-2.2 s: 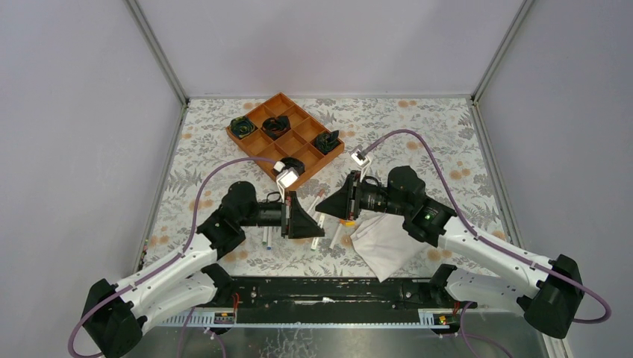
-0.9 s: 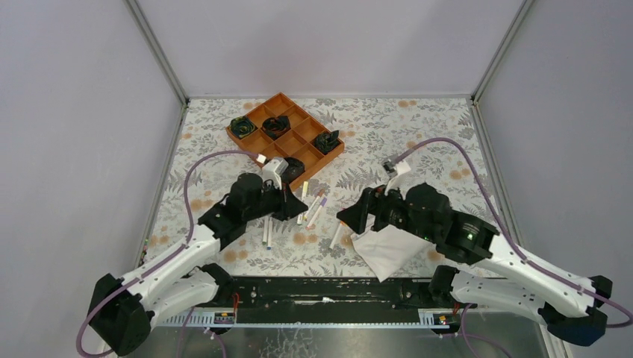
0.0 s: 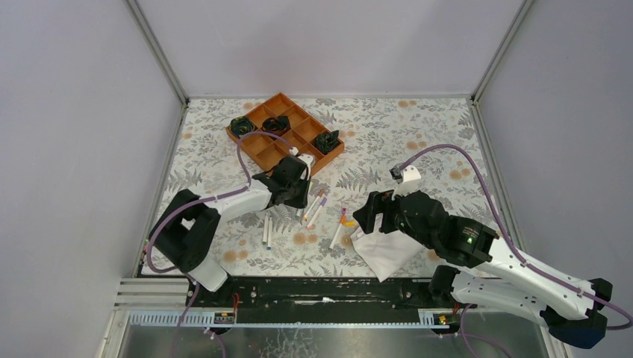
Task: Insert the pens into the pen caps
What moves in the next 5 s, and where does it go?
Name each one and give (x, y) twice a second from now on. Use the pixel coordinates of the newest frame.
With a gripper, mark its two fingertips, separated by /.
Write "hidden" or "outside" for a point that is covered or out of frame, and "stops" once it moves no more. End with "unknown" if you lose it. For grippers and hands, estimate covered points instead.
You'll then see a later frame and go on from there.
white uncapped pen: (265, 230) (265, 230) (265, 230) (265, 230) (265, 230) hidden hidden (324, 211) (328, 219) (325, 217) (320, 211)
robot's left gripper: (302, 201)/(305, 202) (294, 194)/(307, 196) (259, 225)/(278, 220) (260, 228)/(266, 226) (261, 230)/(263, 229) (262, 232)/(265, 231) (266, 221)/(267, 221) (314, 212)/(315, 212) (330, 221)/(331, 222) stops
robot's right gripper: (354, 213)/(378, 206) (355, 212)/(378, 206) (355, 213)/(379, 206) (355, 215)/(379, 207) (356, 216)/(380, 209) (355, 217)/(379, 209) (354, 217)/(378, 210) (339, 219)/(362, 212) (325, 209)/(341, 205) (328, 209)/(329, 209) (326, 211)/(327, 210)

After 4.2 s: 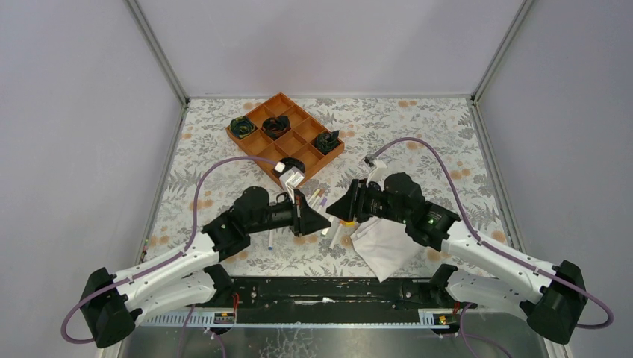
white uncapped pen: (328, 221) (323, 214) (317, 208) (311, 202) (306, 195) (300, 189) (295, 183) (289, 177) (283, 170) (278, 164) (275, 161)
robot's left gripper: (331, 222)/(331, 222) (330, 222)/(334, 225) (332, 222)/(332, 223) (289, 175)/(290, 175) (276, 168)/(277, 168) stops
robot's right gripper: (327, 209)/(334, 207) (327, 210)/(328, 210) (325, 211)/(332, 209) (347, 212)/(360, 209) (347, 226)/(359, 220) (339, 224)/(352, 220) (340, 227)/(355, 224) (338, 223)/(353, 220) (344, 219)/(356, 216) stops

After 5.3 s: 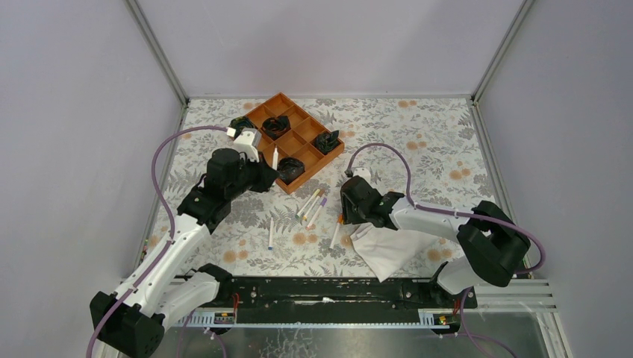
white uncapped pen: (275, 161) (275, 161) (275, 161) (276, 165) (297, 196) (325, 233) (319, 226) (280, 182) (253, 155) (251, 159) (250, 160)
yellow pen cap: hidden hidden hidden hidden hidden (321, 208) (306, 194) (304, 193) hidden hidden hidden
robot's left gripper: (276, 171)/(277, 172) (276, 172)/(277, 172) (276, 172)/(277, 172) (277, 173)/(278, 173) (304, 209)/(304, 209) (327, 240)/(328, 240) (321, 234)/(322, 234) (278, 177)/(279, 177) (255, 160)/(256, 160) (252, 166)/(253, 166) (253, 166)/(253, 166)
robot's right gripper: (344, 216)/(354, 215) (345, 218)/(352, 217) (347, 218)/(353, 217) (349, 217)/(352, 216) (356, 213)/(356, 213) (344, 208)/(344, 208) (337, 206)/(337, 206) (328, 209)/(333, 208) (302, 197)/(310, 192) (289, 193)/(297, 185) (295, 195)/(303, 187)

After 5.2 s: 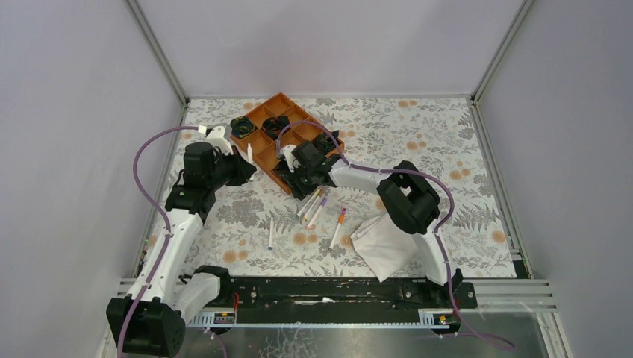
white uncapped pen: (250, 160) (250, 160) (250, 160) (250, 160) (258, 173) (273, 191) (279, 198) stops
robot's left gripper: (253, 166)/(253, 166) (253, 166)/(253, 166) (253, 166)/(253, 166) (252, 166)/(253, 166) (274, 191)/(275, 191) (284, 205)/(285, 205) (283, 202)/(283, 202) stops
robot's right gripper: (296, 196)/(304, 188) (301, 196)/(305, 191) (302, 196)/(306, 191) (303, 192)/(304, 192) (305, 183)/(305, 183) (305, 188)/(309, 184) (302, 192)/(307, 183) (303, 190)/(307, 181) (304, 188)/(310, 179) (306, 196)/(313, 185) (311, 201)/(317, 190)

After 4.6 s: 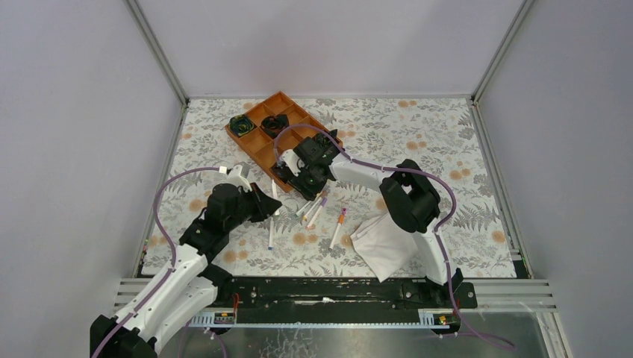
white uncapped pen: (275, 198) (274, 198) (274, 199) (274, 199) (275, 200) (276, 200) (276, 201) (276, 201) (291, 219) (303, 231) (308, 231)
yellow pen cap: hidden hidden (325, 200) hidden (322, 197) (322, 197) (322, 197) (322, 197) (322, 197) (320, 201) (316, 208)
robot's left gripper: (279, 202)/(280, 202) (278, 203)/(279, 203) (278, 203)/(279, 203) (278, 203)/(279, 203) (279, 204)/(279, 204) (280, 206)/(280, 206) (280, 206)/(280, 206) (280, 206)/(280, 206) (292, 228)/(293, 228) (308, 238)/(308, 238) (311, 238)/(311, 238)
robot's right gripper: (307, 198)/(314, 188) (313, 203)/(320, 191) (316, 201)/(321, 193) (319, 196)/(322, 192) (317, 192)/(319, 190) (317, 193)/(321, 189) (319, 196)/(323, 192) (321, 195)/(321, 194) (323, 197)/(323, 197) (322, 203)/(322, 203) (316, 207)/(316, 207)

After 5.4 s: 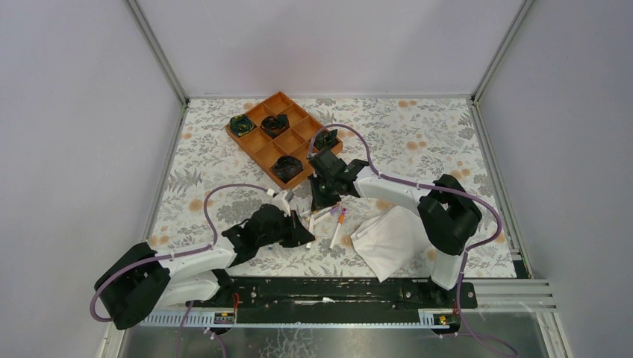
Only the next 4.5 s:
white uncapped pen: (311, 230) (311, 232) (312, 232) (312, 232) (299, 216) (271, 182) (260, 170) stops
yellow pen cap: (314, 211) (314, 212) (314, 213) hidden (300, 214) hidden hidden hidden hidden hidden
robot's left gripper: (313, 237)/(314, 237) (314, 239)/(314, 239) (314, 239)/(315, 239) (314, 238)/(315, 238) (303, 220)/(304, 220) (270, 185)/(271, 185) (262, 177)/(263, 177) stops
robot's right gripper: (315, 208)/(315, 208) (314, 209)/(314, 209) (314, 209)/(314, 209) (313, 210)/(313, 210) (312, 209)/(316, 208) (299, 220)/(306, 215) (295, 222)/(302, 215) (292, 220)/(300, 212) (289, 220)/(295, 212) (290, 221)/(293, 217)

